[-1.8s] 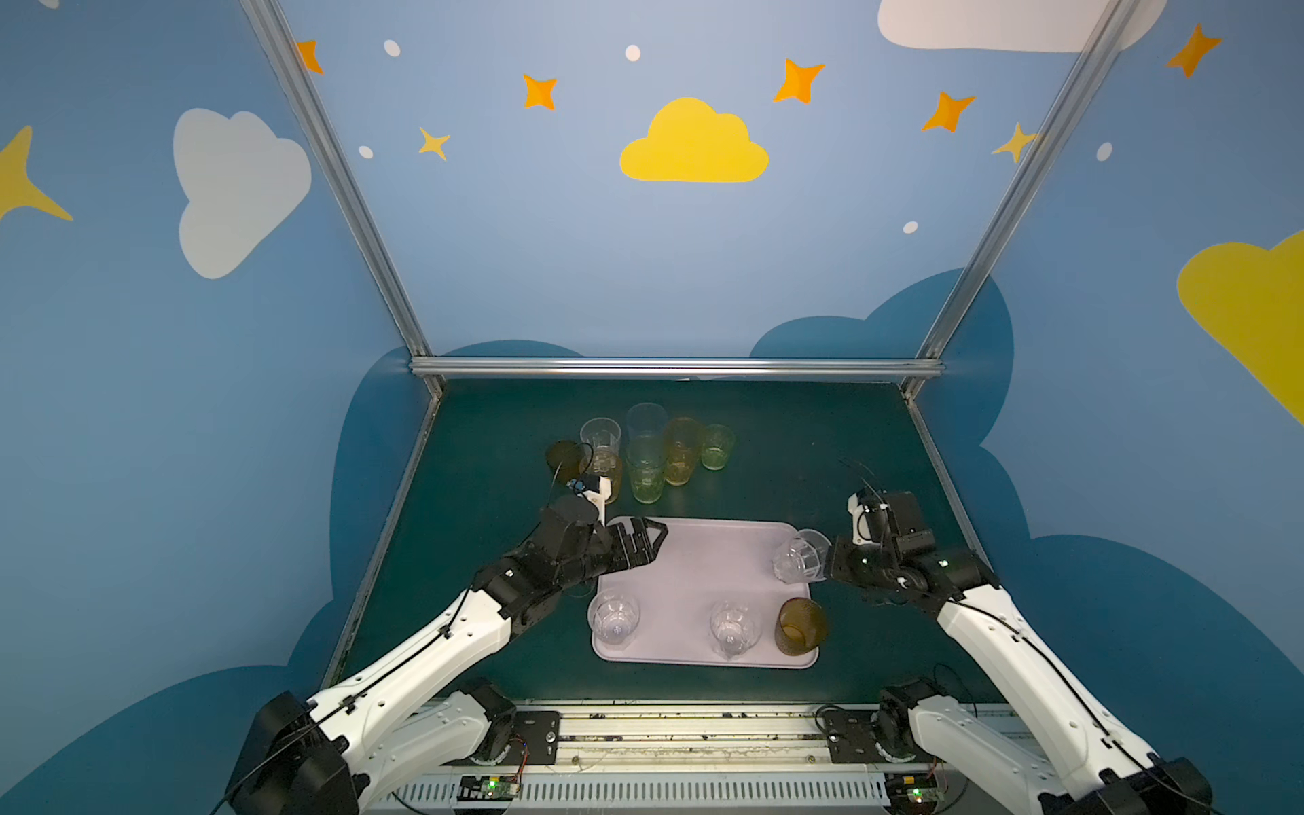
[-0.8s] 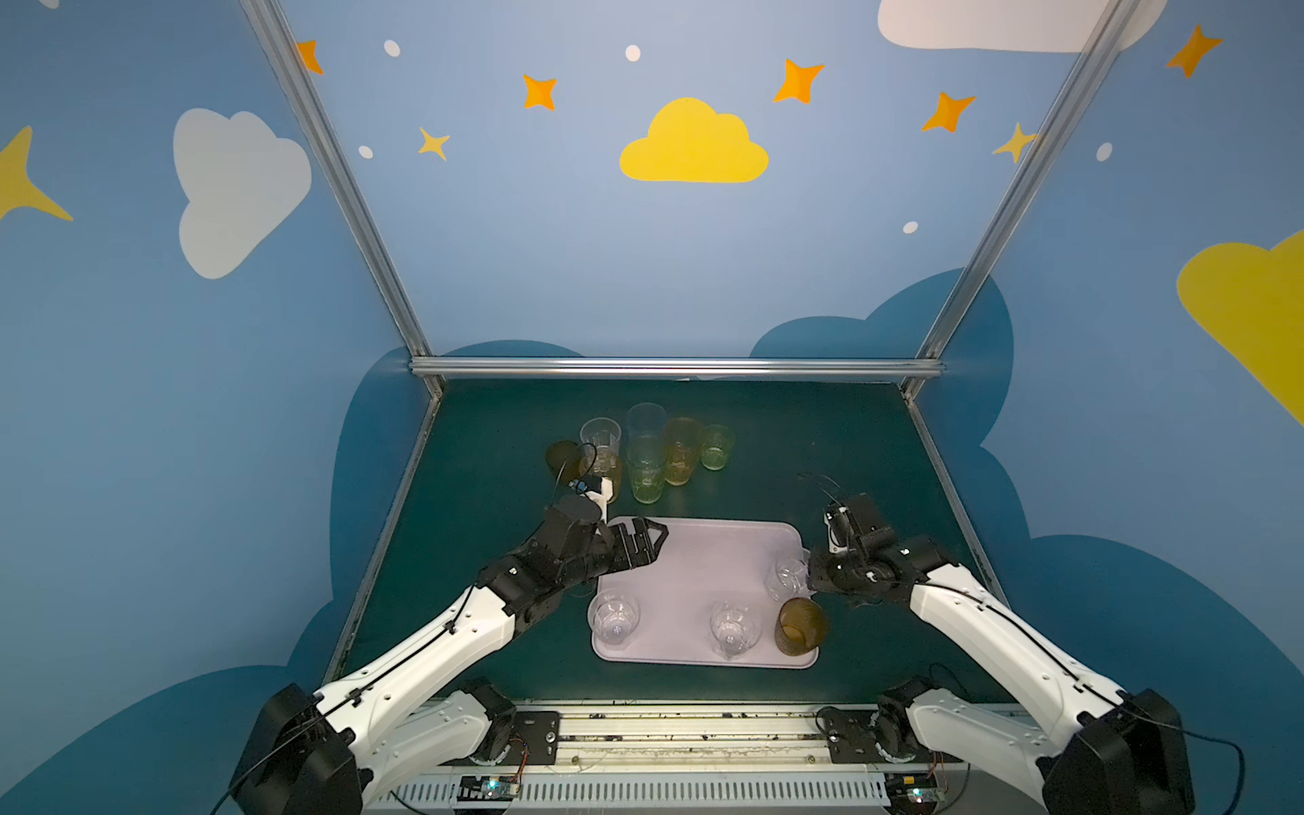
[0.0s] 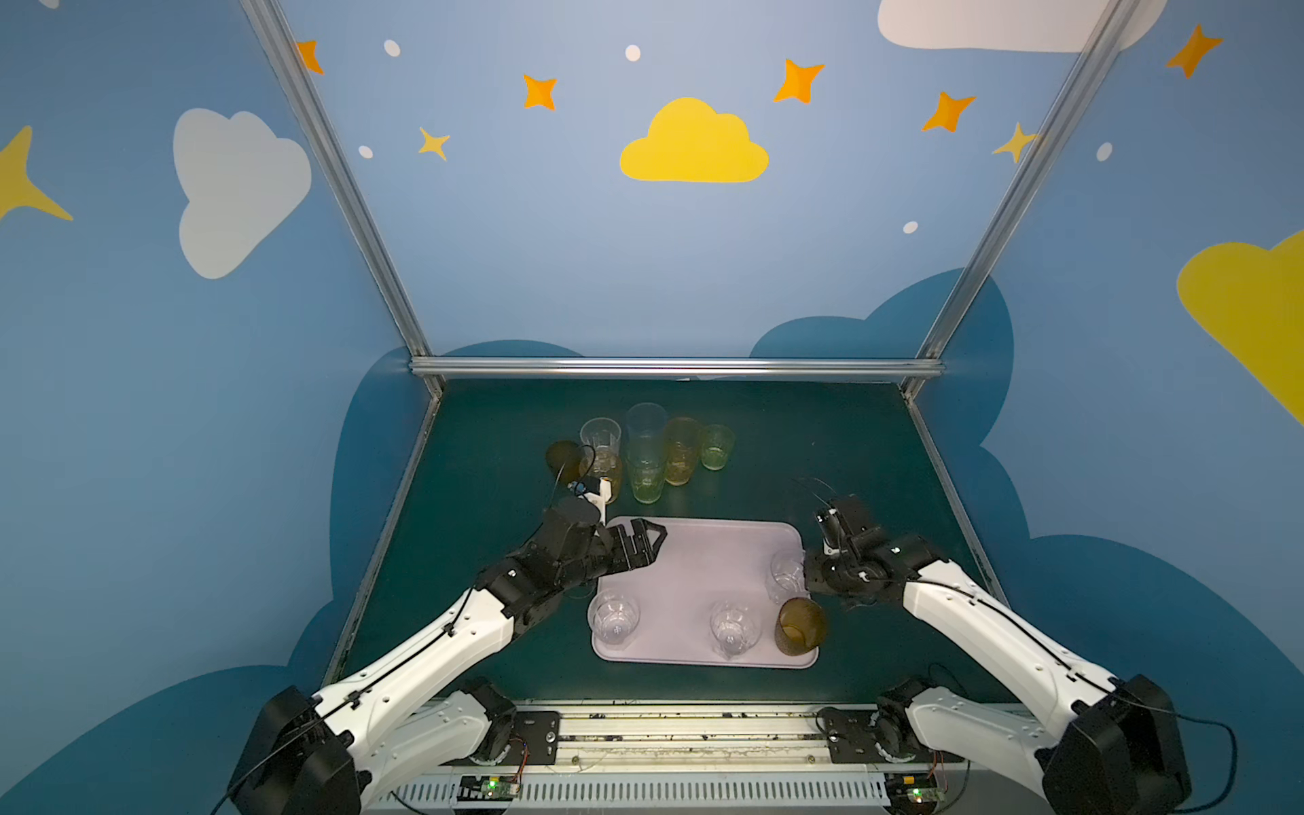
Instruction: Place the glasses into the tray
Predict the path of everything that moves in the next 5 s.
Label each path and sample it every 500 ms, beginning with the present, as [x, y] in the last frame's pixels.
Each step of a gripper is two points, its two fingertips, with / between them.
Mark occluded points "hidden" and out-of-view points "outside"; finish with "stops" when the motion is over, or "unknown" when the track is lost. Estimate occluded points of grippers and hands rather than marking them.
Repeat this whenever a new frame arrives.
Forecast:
robot's left gripper: [624, 541]/[666, 536] [615, 534]/[659, 529] [577, 492]/[624, 478] [520, 474]/[562, 451] [525, 468]/[549, 453] [540, 468]/[554, 460] [543, 465]/[554, 459] [546, 463]/[550, 460] [546, 465]/[546, 465] [534, 455]/[534, 455] [544, 475]/[545, 475]
robot's right gripper: [811, 574]/[821, 575] [791, 563]/[829, 570] [775, 534]/[815, 542] [756, 524]/[789, 528] [760, 530]/[793, 531] [766, 530]/[799, 532] [767, 534]/[801, 538] [767, 534]/[801, 537] [770, 537]/[804, 545] [772, 530]/[804, 539] [774, 528]/[803, 541]

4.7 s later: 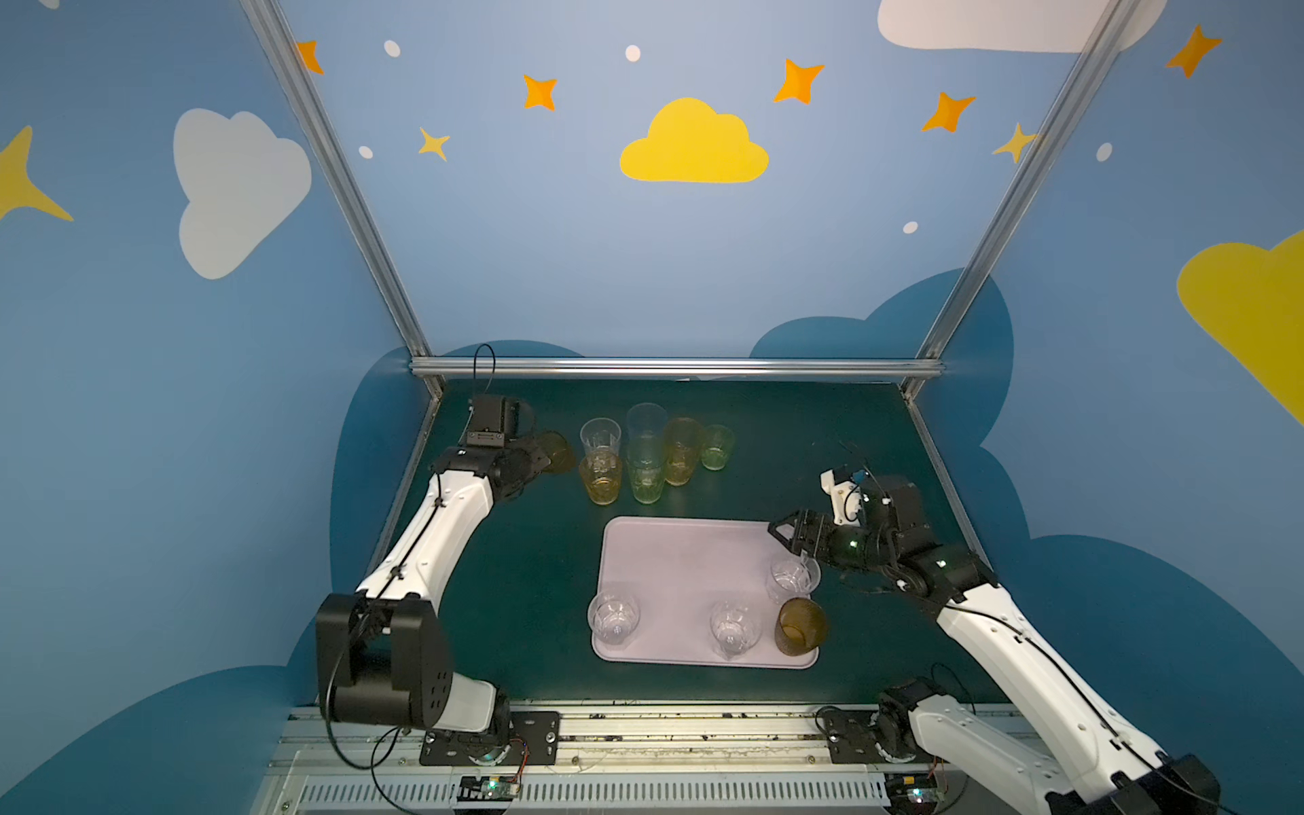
dark amber glass: [550, 454] [573, 481] [632, 520] [666, 540] [671, 550] [678, 566] [684, 590] [689, 605] [696, 616] stops
robot's left gripper: [536, 461]/[536, 461] [554, 487]/[554, 487] [611, 519]/[612, 519] [646, 536]/[646, 536] [649, 546]/[649, 546] [659, 561]/[659, 561] [662, 584]/[662, 584] [672, 600]/[672, 600] [680, 609]/[680, 609] [681, 616]/[681, 616] [669, 612]/[687, 619]
robot's right gripper: [771, 527]/[802, 538] [774, 530]/[802, 544] [780, 537]/[808, 552] [784, 539]/[814, 554] stops

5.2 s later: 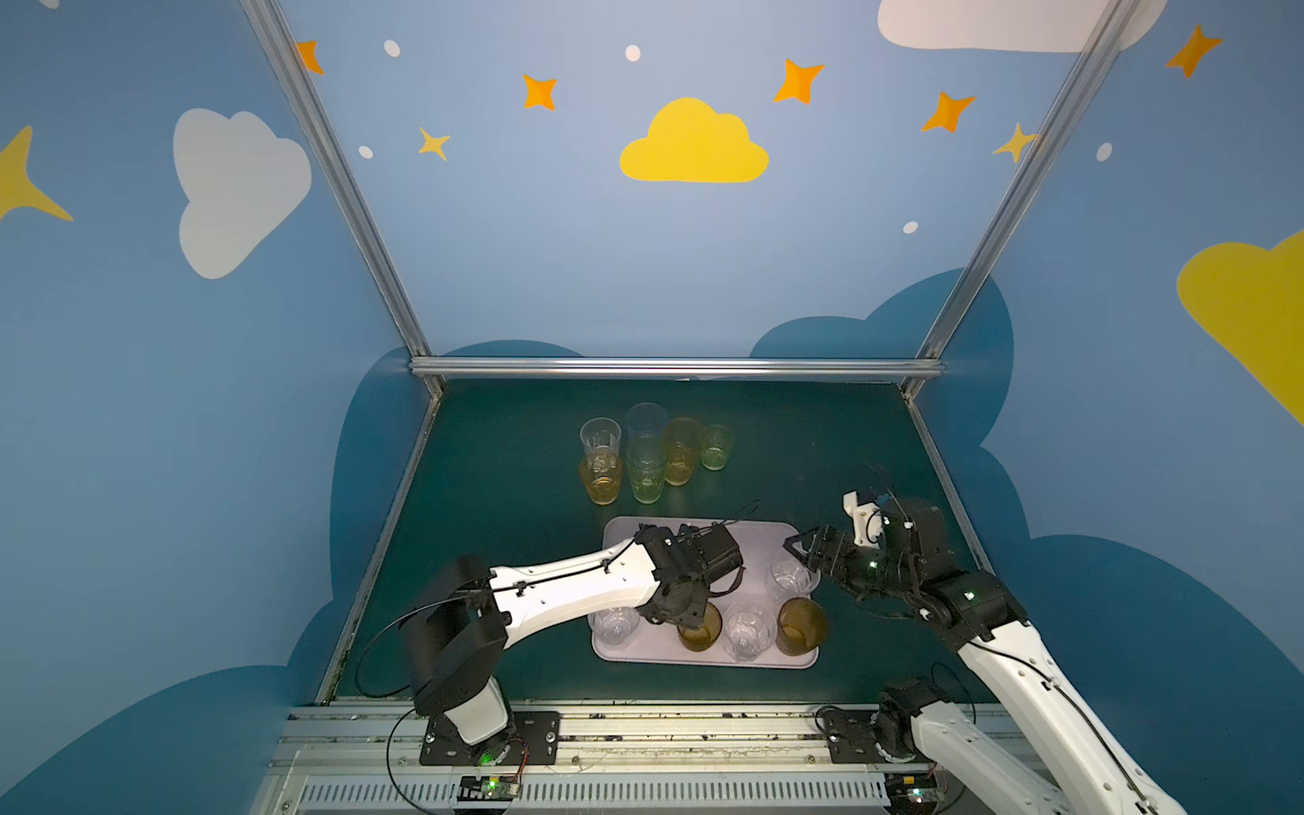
robot's left gripper: [664, 607]/[691, 617] [639, 568]/[690, 580] [579, 514]/[634, 509] [544, 527]/[595, 512] [541, 543]/[587, 520] [547, 546]/[592, 527] [542, 541]/[590, 531] [533, 541]/[583, 531] [529, 541]/[578, 529] stops
robot's right gripper: [787, 542]/[817, 560] [785, 538]/[814, 557] [789, 541]/[820, 560] [796, 537]/[830, 553] [787, 530]/[822, 548] [759, 458]/[793, 478] [755, 443]/[788, 463] [744, 441]/[763, 453] [735, 435]/[744, 441] stops

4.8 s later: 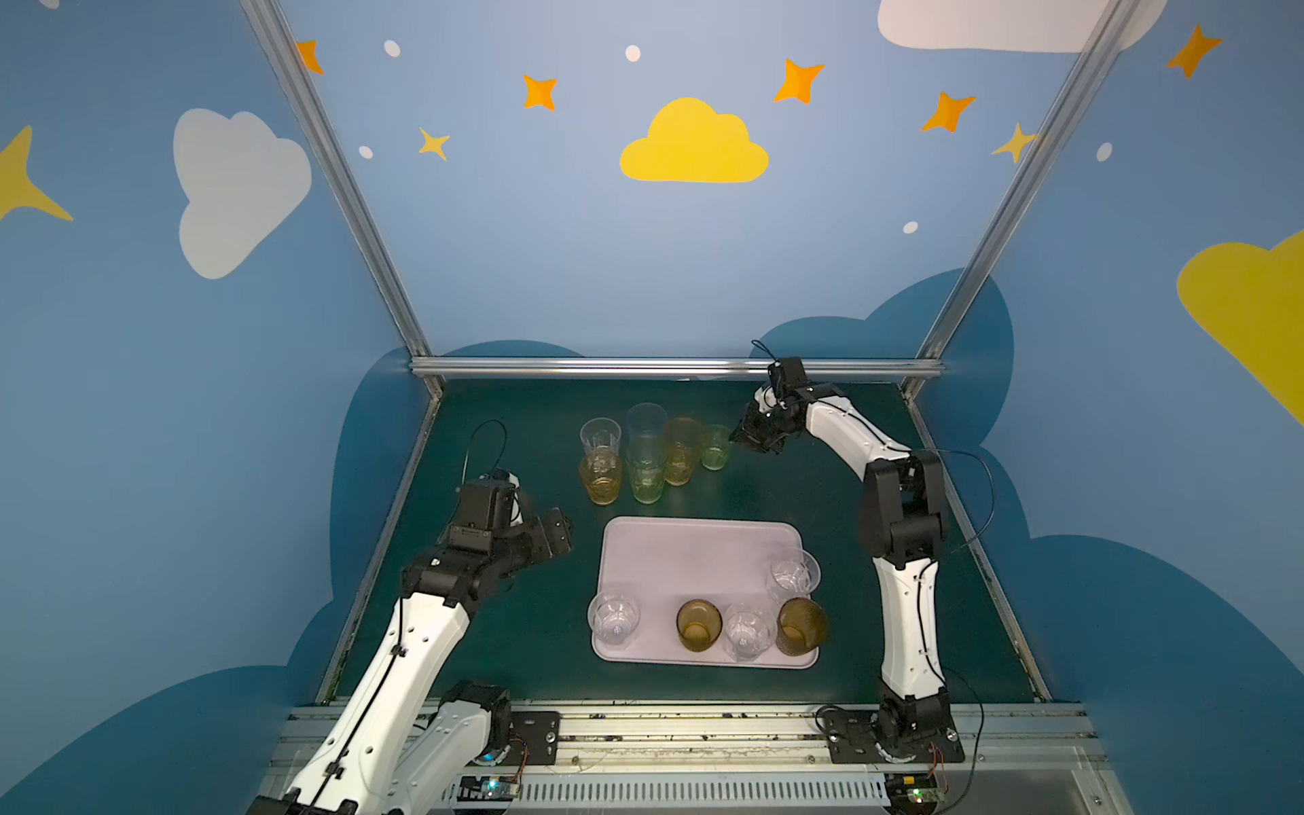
small green glass: [715, 446] [715, 446] [715, 446] [717, 444] [721, 444] [733, 442] [746, 438] [764, 454] [764, 478] [753, 504] [747, 524]
robot's left gripper: [524, 541]/[573, 528] [520, 541]/[570, 528] [519, 544]/[570, 531] [518, 544]/[568, 530] [516, 543]/[567, 529] [513, 544]/[563, 529] [510, 544]/[558, 527] [525, 541]/[570, 528] [553, 536]/[592, 529] [568, 538]/[606, 536] [568, 539]/[606, 535]
robot's right gripper: [729, 437]/[736, 442] [728, 437]/[733, 439] [731, 440]/[734, 442] [737, 444]/[738, 444] [743, 445]/[743, 445] [752, 445]/[752, 445] [768, 438]/[768, 438] [784, 458]/[784, 458] [787, 481]/[787, 481] [775, 505]/[775, 505] [771, 527]/[771, 527]

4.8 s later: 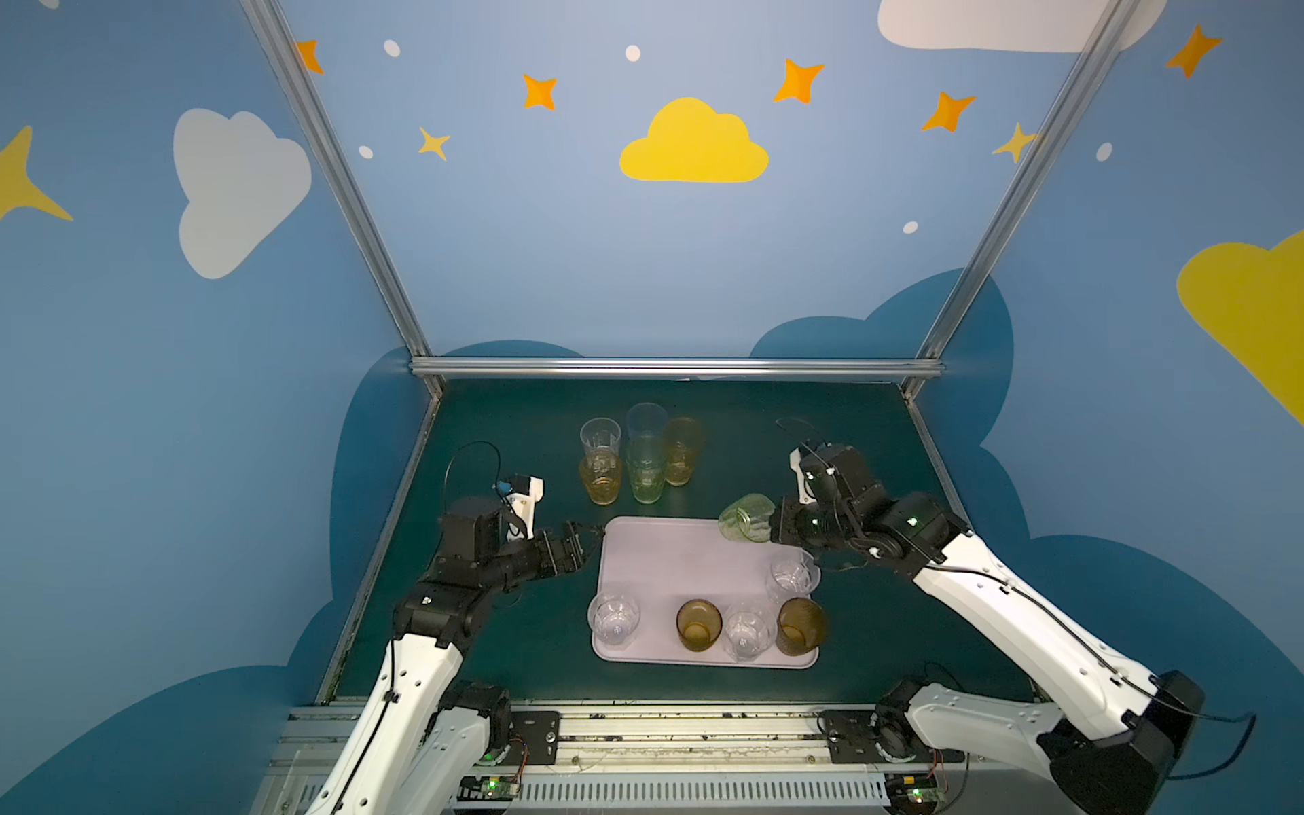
small green glass: [748, 518] [746, 537] [744, 552] [742, 564] [741, 573] stops
robot's left gripper: [567, 538]/[605, 535] [571, 537]/[608, 534] [572, 537]/[609, 535] [572, 537]/[609, 535] [572, 537]/[609, 535] [572, 538]/[609, 534] [573, 538]/[609, 534] [570, 538]/[607, 533] [562, 544]/[602, 537] [543, 533]/[588, 522] [550, 519]/[594, 501]
robot's right gripper: [771, 519]/[771, 519] [765, 541]/[765, 541] [762, 551]/[762, 551] [763, 565]/[763, 565] [761, 571]/[761, 571] [759, 576]/[759, 576] [745, 574]/[767, 572] [712, 544]/[752, 542] [711, 535]/[755, 534] [740, 557]/[782, 552] [759, 567]/[798, 562]

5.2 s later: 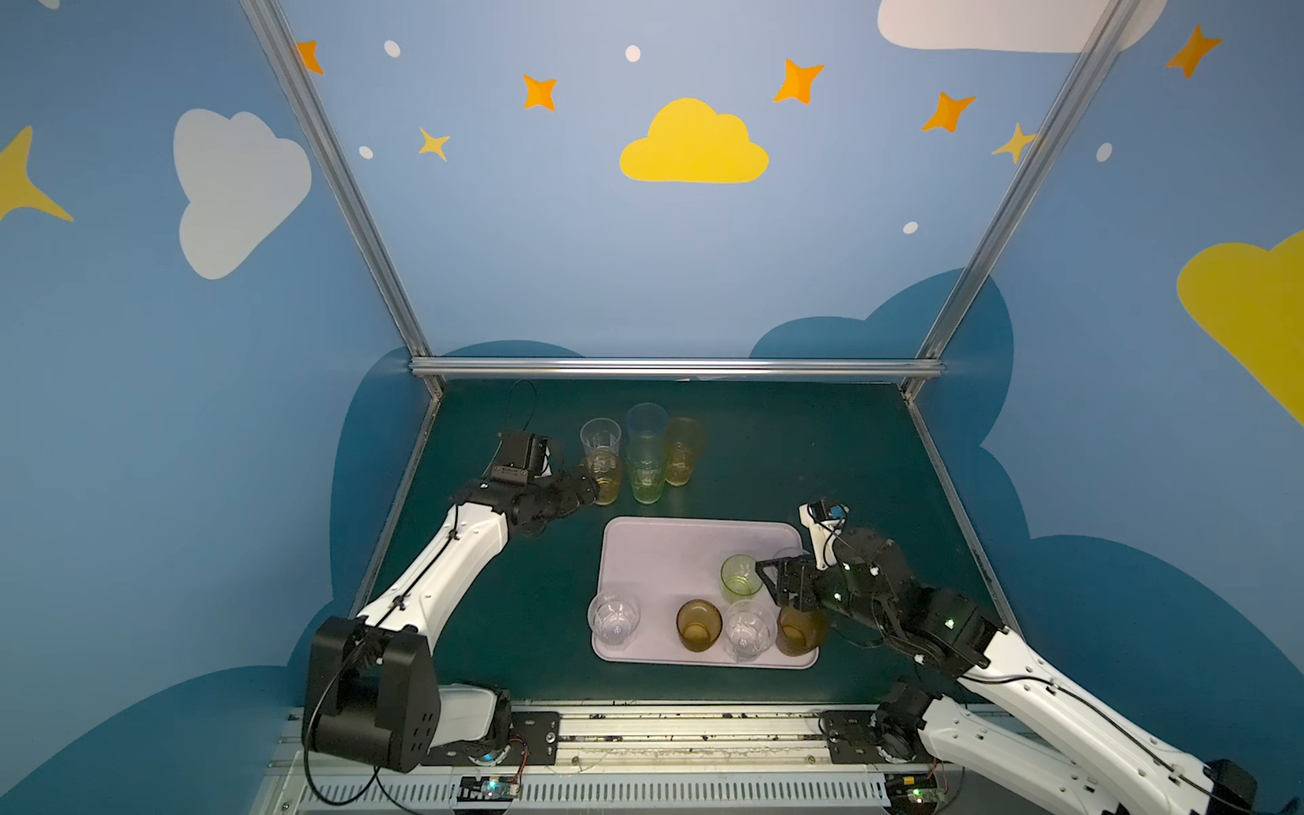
short yellow glass: [601, 479] [601, 479] [601, 479] [601, 479] [601, 479] [601, 479] [607, 475] [620, 498] [633, 516] [647, 529] [660, 541]
robot's left gripper: [556, 507]/[600, 489] [567, 490]/[595, 479] [575, 473]/[590, 468] [575, 474]/[585, 471] [578, 475]/[584, 474] [581, 475]/[581, 475] [585, 470]/[585, 470] [594, 495]/[595, 495] [613, 525]/[614, 525] [634, 534]/[634, 534] [642, 542]/[642, 542]
robot's right gripper: [759, 564]/[797, 558] [750, 559]/[786, 551] [750, 565]/[785, 559] [750, 564]/[785, 561] [751, 563]/[786, 562] [755, 565]/[790, 564] [764, 573]/[799, 572] [772, 577]/[806, 577] [781, 585]/[814, 587] [786, 584]/[817, 589] [788, 593]/[819, 598]

